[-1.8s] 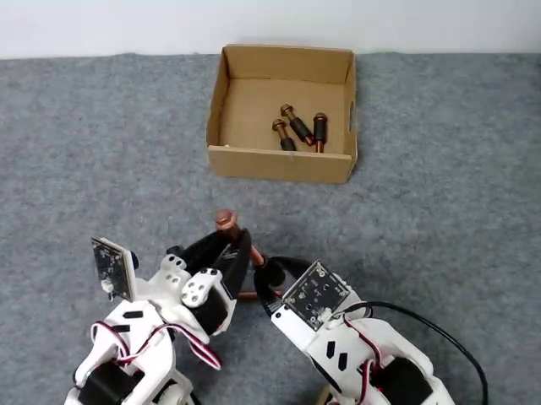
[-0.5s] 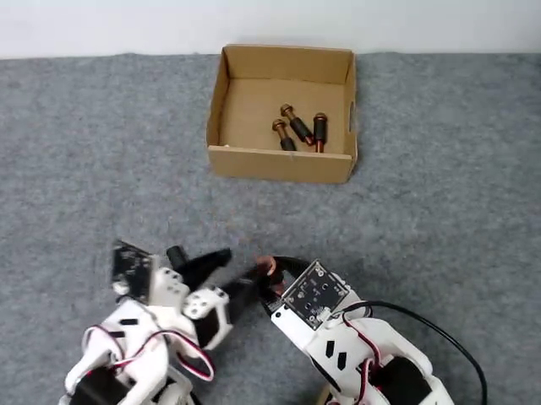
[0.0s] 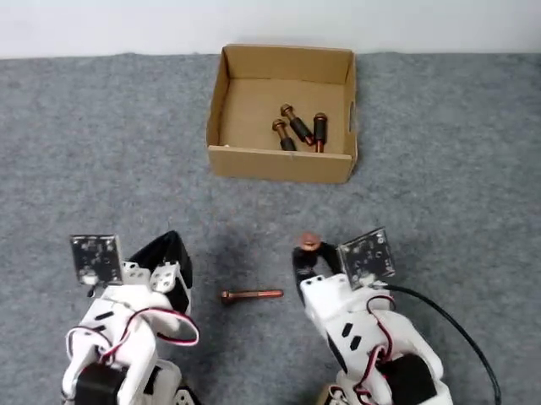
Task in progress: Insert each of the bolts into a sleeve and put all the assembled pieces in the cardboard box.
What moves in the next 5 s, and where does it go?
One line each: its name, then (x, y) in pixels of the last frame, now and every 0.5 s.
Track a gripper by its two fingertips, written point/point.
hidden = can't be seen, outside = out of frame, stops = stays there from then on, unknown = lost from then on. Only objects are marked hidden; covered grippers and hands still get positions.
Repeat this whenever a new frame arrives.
copper bolt: (311, 256) (314, 239) (305, 159) (293, 107) hidden (265, 154) (263, 155) hidden hidden hidden hidden
black sleeve: (309, 255) (314, 237) (305, 157) (293, 105) hidden hidden hidden hidden hidden hidden hidden
left gripper: (171, 232)/(176, 233) (157, 256)/(163, 257) (158, 260)/(164, 261) (158, 262)/(164, 262) (158, 262)/(164, 262) (158, 262)/(164, 262) (129, 265)/(135, 266) (107, 283)/(113, 283) (84, 301)/(90, 300) (66, 316)/(72, 313) (68, 317)/(74, 315)
right gripper: (298, 251)/(320, 246) (300, 240)/(325, 233) (293, 162)/(315, 157) (283, 112)/(303, 109) (283, 138)/(301, 135) (277, 152)/(306, 147) (275, 167)/(303, 158) (236, 203)/(264, 191) (198, 239)/(225, 223) (168, 267)/(192, 251) (173, 258)/(188, 248)

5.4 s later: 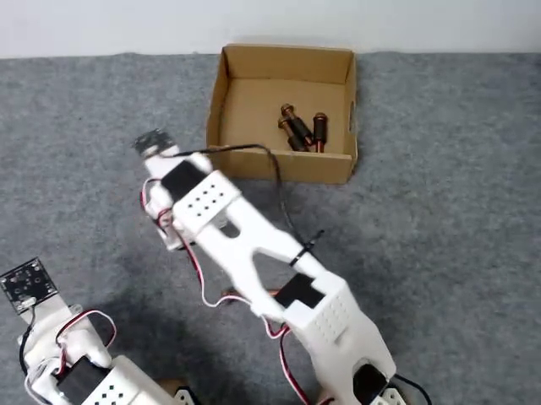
left gripper: (68, 317)/(74, 315) (69, 314)/(75, 311) (85, 289)/(91, 287) (101, 263)/(107, 263) (122, 254)/(134, 252) (152, 270)/(178, 260) (179, 283)/(216, 268) (194, 287)/(234, 276) (209, 291)/(251, 283) (222, 295)/(265, 290) (226, 295)/(270, 291)
right gripper: (179, 234)/(194, 224) (221, 193)/(238, 188) (277, 223)/(295, 222) (333, 252)/(353, 256) (367, 270)/(388, 277) (368, 269)/(391, 278) stops

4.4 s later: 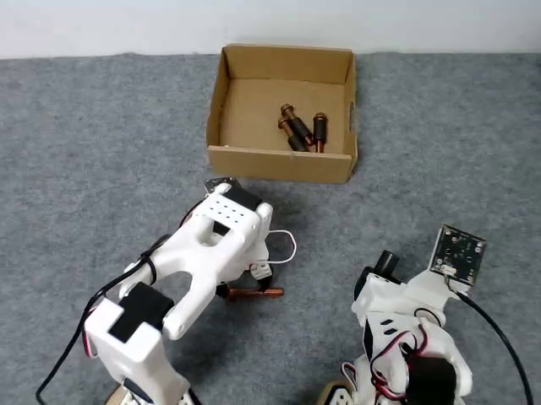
copper bolt: (252, 293) (254, 288) (256, 284) (256, 272) (256, 259) (255, 246) (255, 250) (249, 254) (240, 256) (229, 245) (216, 225)
black sleeve: (385, 266) (385, 266) (385, 266) (385, 266) (385, 266) (385, 266) (385, 266) (385, 266) (385, 266) (372, 266) (352, 265)
left gripper: (221, 294)/(265, 289) (225, 295)/(269, 291) (228, 296)/(273, 292) (228, 284)/(273, 277) (227, 268)/(271, 258) (227, 253)/(270, 240) (225, 258)/(265, 246) (224, 257)/(256, 247) (223, 253)/(244, 245) (216, 237)/(232, 232) (205, 213)/(220, 212)
right gripper: (369, 269)/(393, 279) (369, 269)/(393, 279) (369, 269)/(393, 279) (369, 269)/(393, 279) (369, 269)/(393, 279) (369, 269)/(393, 279) (369, 269)/(393, 279) (369, 269)/(393, 279) (369, 269)/(393, 279) (358, 270)/(382, 278) (338, 273)/(364, 275)

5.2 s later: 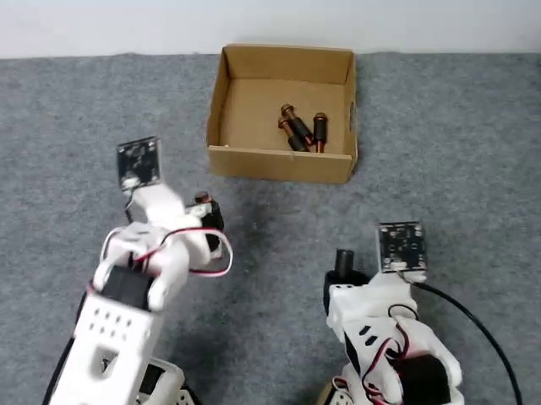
copper bolt: (211, 218) (215, 218) (222, 226) (230, 234) (244, 249) (258, 263) (274, 234) (293, 179) (312, 124) (304, 124) (288, 138)
black sleeve: (344, 265) (305, 265) (280, 261) (265, 259) (261, 263) (263, 266) (274, 234) (293, 179) (312, 124) (306, 125) (292, 139)
left gripper: (201, 203)/(216, 203) (199, 201)/(216, 200) (203, 208)/(222, 208) (210, 215)/(229, 215) (225, 232)/(244, 233) (238, 251)/(267, 262) (219, 256)/(249, 269) (184, 255)/(203, 262) (148, 253)/(156, 255) (142, 256)/(148, 257) (142, 260)/(148, 260)
right gripper: (330, 273)/(357, 273) (294, 276)/(317, 267) (272, 273)/(293, 258) (259, 268)/(277, 252) (254, 269)/(270, 251) (254, 270)/(271, 251) (265, 240)/(283, 223) (282, 187)/(304, 177) (299, 135)/(324, 130) (297, 132)/(322, 128) (289, 141)/(315, 137)

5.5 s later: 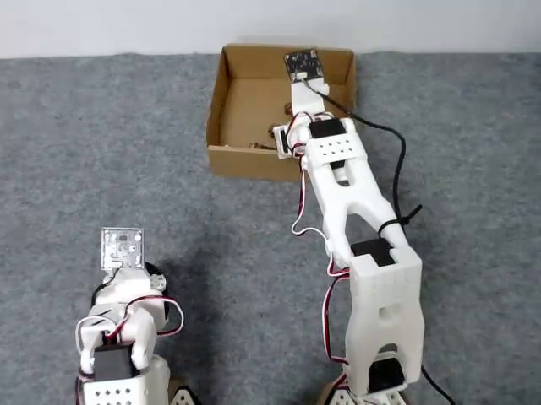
right gripper: (281, 150)/(308, 146) (295, 144)/(320, 141) (319, 142)/(342, 141) (368, 164)/(387, 168) (367, 221)/(381, 223) (367, 255)/(376, 256) (369, 268)/(377, 269) (380, 299)/(388, 300) (406, 311)/(413, 314) (399, 307)/(406, 310) (382, 300)/(389, 301)

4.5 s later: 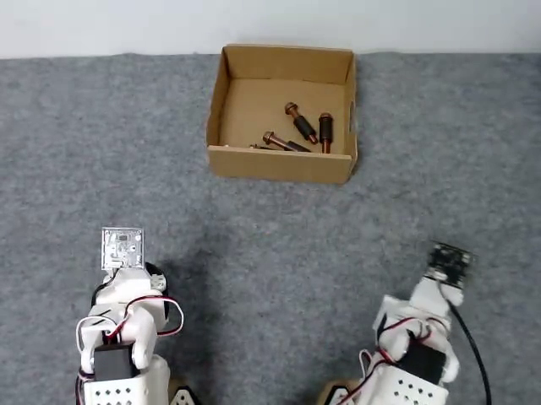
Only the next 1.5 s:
right gripper: (399, 307)/(406, 310) (382, 300)/(389, 301) (378, 300)/(385, 302) (378, 300)/(385, 302)

